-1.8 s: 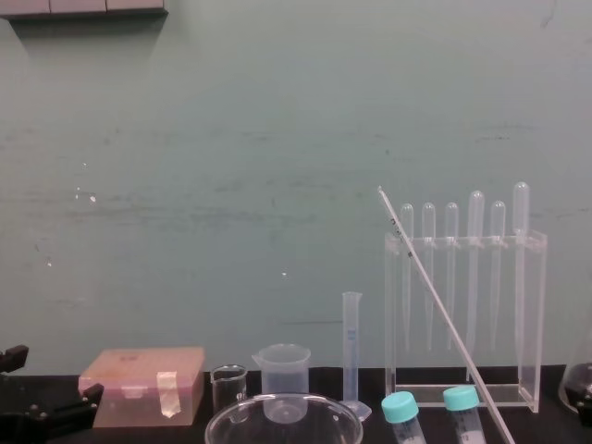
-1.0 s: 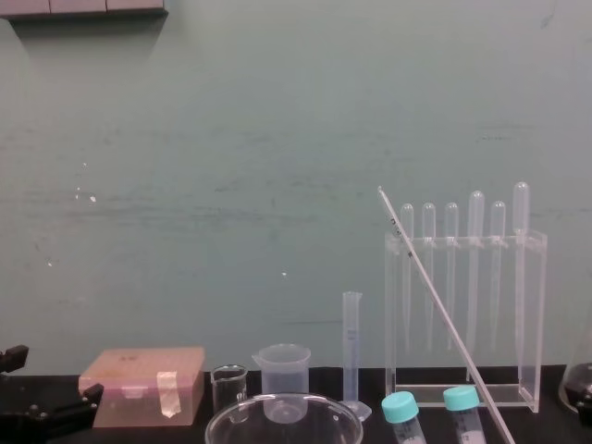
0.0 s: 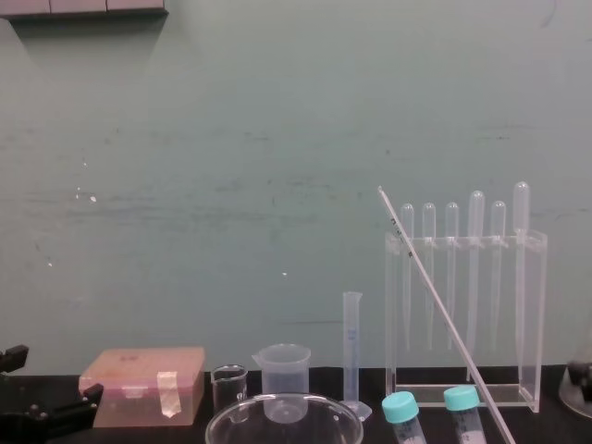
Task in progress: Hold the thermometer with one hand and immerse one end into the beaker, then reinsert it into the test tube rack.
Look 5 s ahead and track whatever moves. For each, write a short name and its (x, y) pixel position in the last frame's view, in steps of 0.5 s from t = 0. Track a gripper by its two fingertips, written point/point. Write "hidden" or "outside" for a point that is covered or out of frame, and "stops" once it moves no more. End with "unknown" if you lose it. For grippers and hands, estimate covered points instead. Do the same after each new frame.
glass thermometer: (463, 350) (463, 350) (463, 350) (463, 350) (463, 350) (463, 350) (463, 350) (463, 350) (473, 338) (496, 304) (513, 253)
right gripper: (586, 388)/(572, 372) (518, 276)/(572, 267) (443, 258)/(482, 241) (412, 273)/(456, 254) (380, 288)/(430, 268) (383, 288)/(429, 269) (390, 285)/(423, 271) (403, 280)/(417, 274) (421, 259)/(427, 255) (451, 206)/(457, 204) (480, 151)/(487, 151)

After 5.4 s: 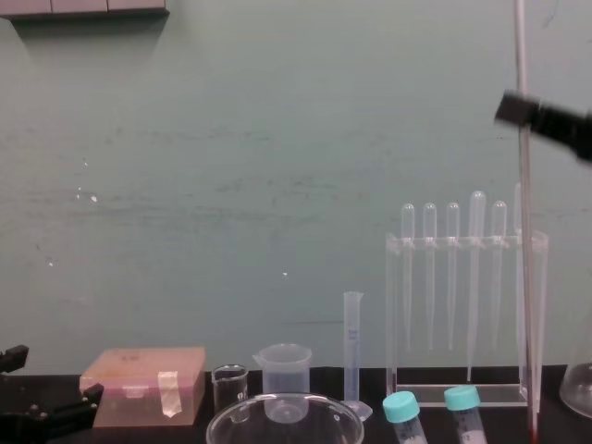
glass thermometer: (526, 213) (493, 75) (355, 92) (295, 176) (285, 243) (283, 268) (281, 292) (279, 306) (277, 304) (272, 306) (271, 309)
right gripper: (503, 107)/(512, 108) outside outside (265, 45)/(275, 50) (255, 142)/(265, 144) (251, 167)/(261, 169) (247, 192)/(257, 193) (244, 206)/(255, 207) (242, 203)/(253, 205) (238, 207)/(248, 209) (237, 209)/(247, 211)

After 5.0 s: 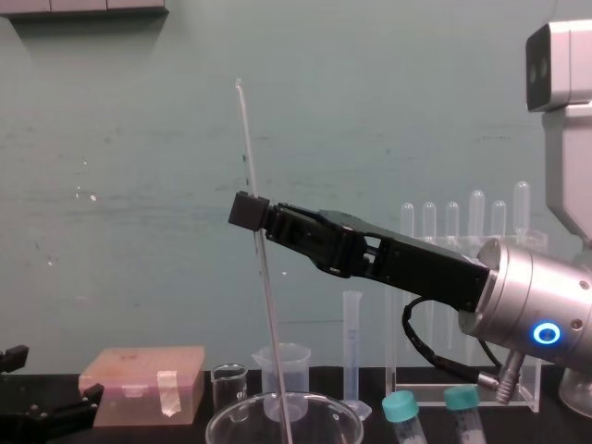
glass thermometer: (271, 309) (271, 310) (270, 310) (270, 311) (271, 314) (270, 316) (269, 317) (275, 270) (328, 124) (441, 47) (536, 131)
right gripper: (237, 209)/(247, 211) (237, 210)/(247, 212) (235, 211)/(246, 213) (235, 212)/(246, 214) (237, 214)/(247, 216) (236, 216)/(246, 218) (235, 218)/(245, 220) (243, 164)/(253, 166) (255, 78)/(265, 81) outside (515, 13)/(524, 13)

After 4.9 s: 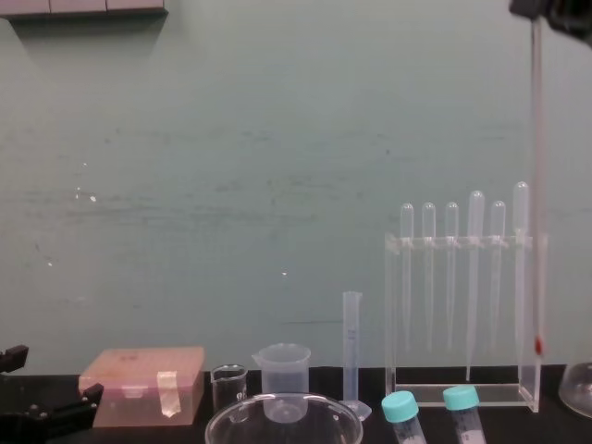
glass thermometer: (536, 118) (534, 180) (531, 242) (522, 283) (512, 319) (508, 327) (509, 327) (489, 335) (472, 344) (466, 350) (466, 350)
right gripper: (516, 0)/(524, 0) (512, 66)/(520, 67) (507, 133)/(515, 134) (494, 182)/(502, 183) (479, 228)/(487, 228) (475, 238)/(482, 238) (475, 238)/(483, 238) (468, 239)/(480, 234) (462, 238)/(482, 228) (462, 234)/(490, 224) (579, 342)/(566, 333)

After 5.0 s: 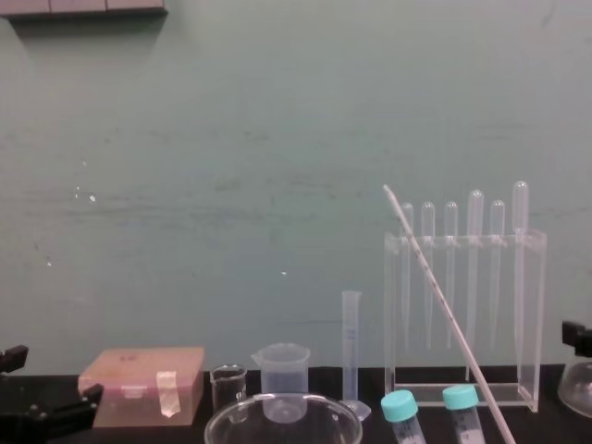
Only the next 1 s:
right gripper: (579, 342)/(566, 333) (572, 326)/(558, 316) (569, 320)/(554, 309)

